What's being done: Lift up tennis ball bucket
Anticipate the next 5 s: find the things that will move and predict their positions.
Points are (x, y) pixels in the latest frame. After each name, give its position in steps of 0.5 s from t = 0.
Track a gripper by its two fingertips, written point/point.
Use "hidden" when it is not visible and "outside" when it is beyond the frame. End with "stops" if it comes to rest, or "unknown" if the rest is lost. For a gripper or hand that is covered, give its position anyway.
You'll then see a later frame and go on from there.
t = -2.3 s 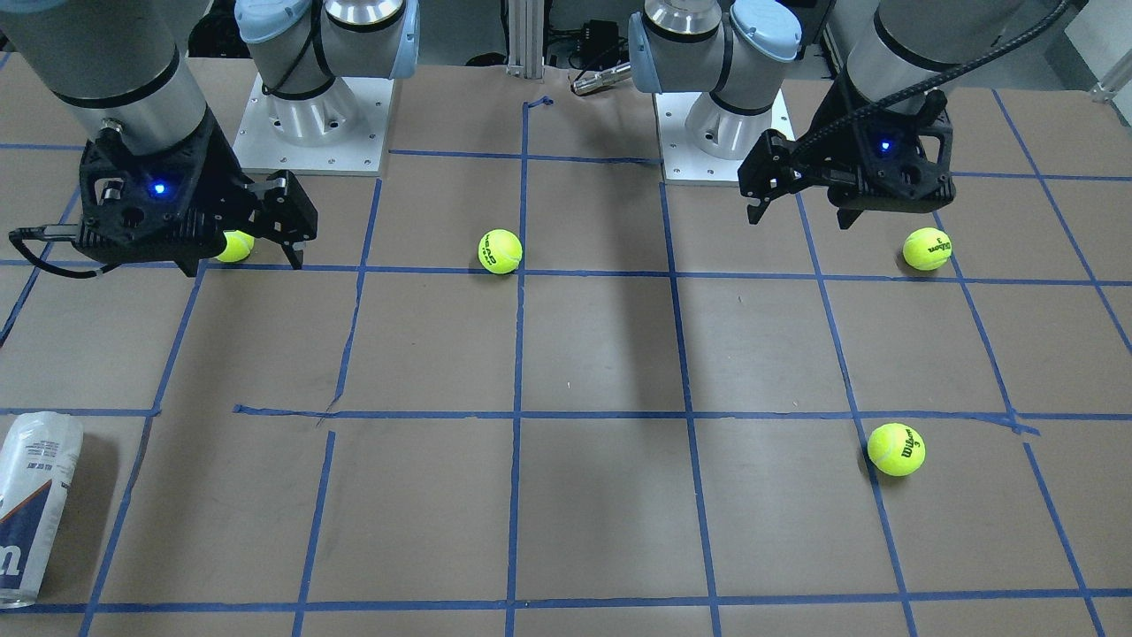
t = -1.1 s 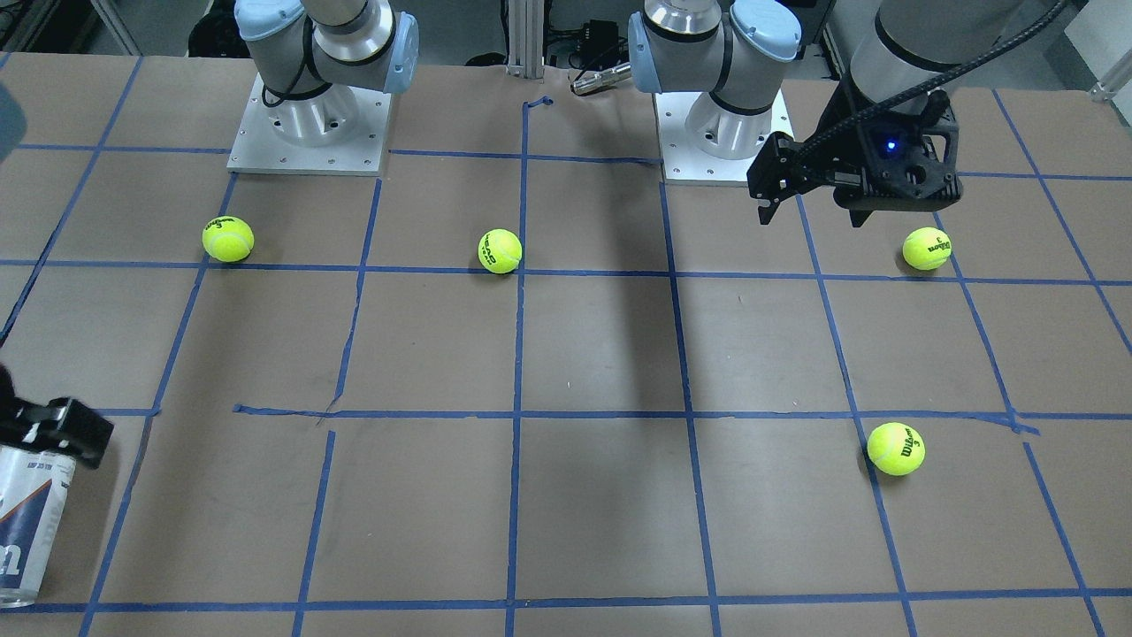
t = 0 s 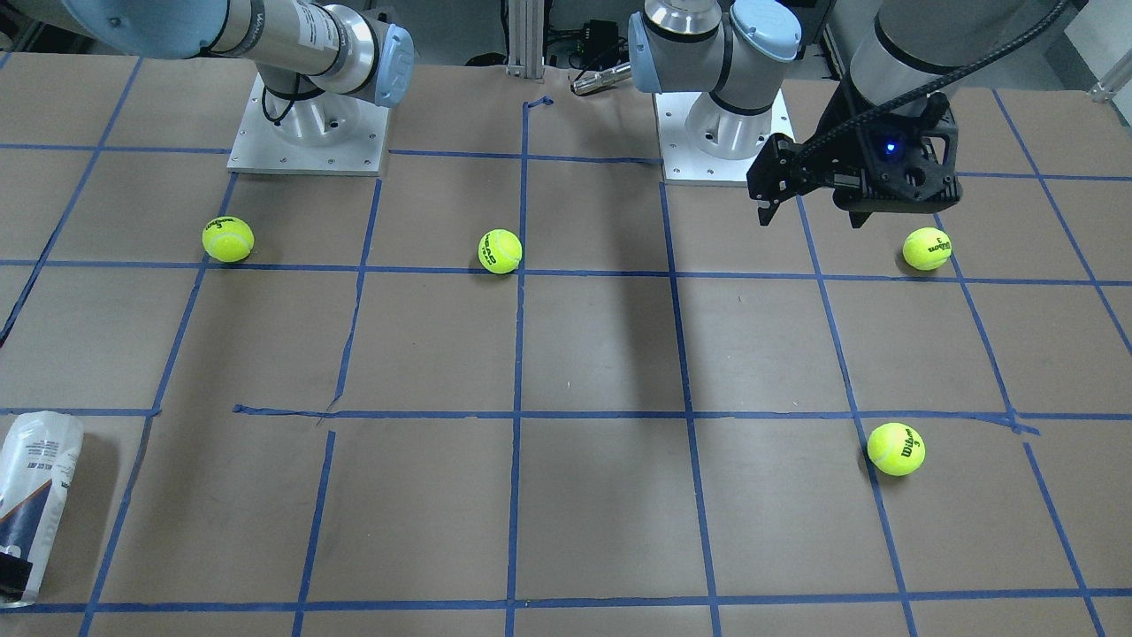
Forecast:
clear tennis ball can with white label: (30, 508) (30, 508) (54, 495) (123, 460) (192, 425) (317, 437) (434, 447) (498, 430) (543, 417) (548, 415) (552, 414)
robot's left gripper: (850, 221)/(766, 220) (852, 224)/(769, 223) (863, 223)/(778, 223) (892, 222)/(808, 225) (918, 219)/(835, 226) (925, 217)/(844, 226) (923, 217)/(842, 226) (924, 217)/(843, 226) (925, 217)/(843, 226) (925, 218)/(844, 227) (913, 246)/(835, 253)
robot's right gripper: (20, 592)/outside (50, 584)/outside (56, 586)/outside (60, 557)/outside (254, 486)/(187, 522) (438, 441)/(404, 495) (539, 417)/(543, 468) (597, 384)/(606, 431) (618, 390)/(621, 437) (601, 401)/(592, 464) (485, 393)/(448, 463)

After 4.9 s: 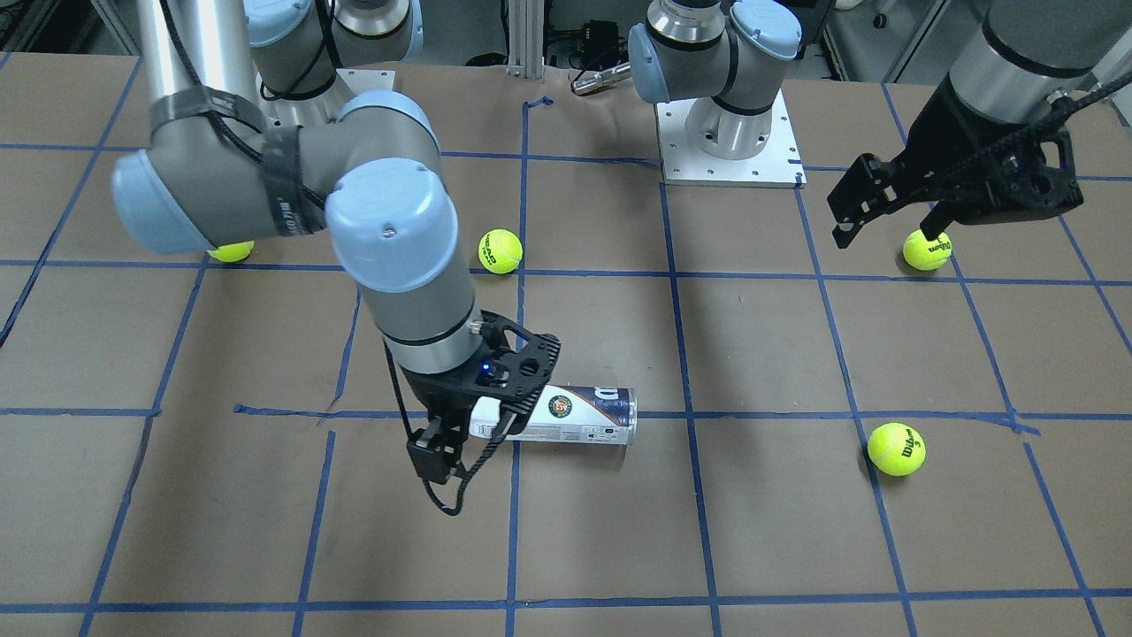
clear tennis ball can with white label: (552, 414) (552, 414) (552, 414) (552, 414) (552, 414) (563, 419) (597, 434) (647, 448) (715, 461) (680, 487) (660, 490)
robot's left gripper: (918, 239)/(839, 246) (815, 336)/(751, 334) (736, 398)/(685, 393) (664, 421)/(616, 415) (627, 419)/(580, 414) (606, 412)/(569, 410) (599, 429)/(590, 432) (663, 455)/(660, 457) (724, 465)/(719, 465) (663, 480)/(658, 480) (636, 479)/(631, 478)
robot's right gripper: (495, 396)/(460, 466) (448, 327)/(398, 396) (410, 289)/(339, 348) (354, 286)/(255, 313) (321, 274)/(217, 276) (321, 266)/(219, 266) (327, 257)/(228, 258) (336, 218)/(244, 219) (334, 251)/(236, 254) (356, 274)/(267, 282) (347, 265)/(250, 272)

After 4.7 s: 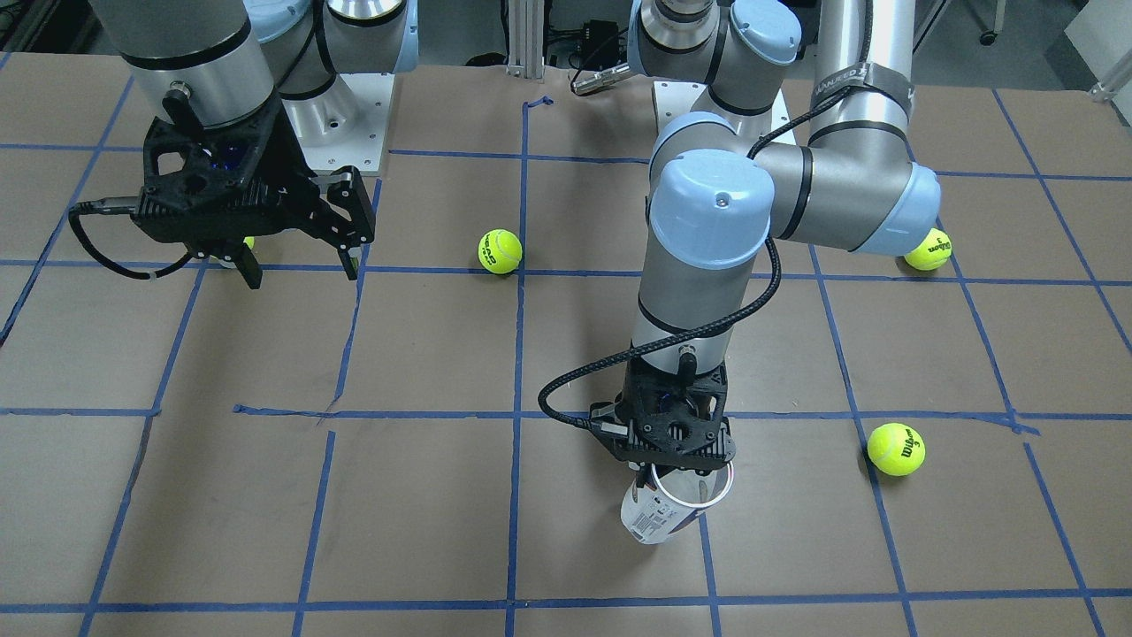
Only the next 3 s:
clear tennis ball can with white label: (669, 495) (656, 487) (648, 480) stops
robot's left gripper: (651, 482)/(646, 481) (629, 477)/(624, 476) (630, 470)/(604, 466) (658, 441)/(576, 429) (724, 365)/(630, 356) (849, 287)/(757, 290) (860, 255)/(774, 256)
robot's right gripper: (354, 275)/(267, 284) (337, 260)/(238, 265) (316, 251)/(240, 253) (291, 254)/(265, 255) (278, 253)/(278, 253) (290, 249)/(265, 250) (325, 228)/(232, 230)

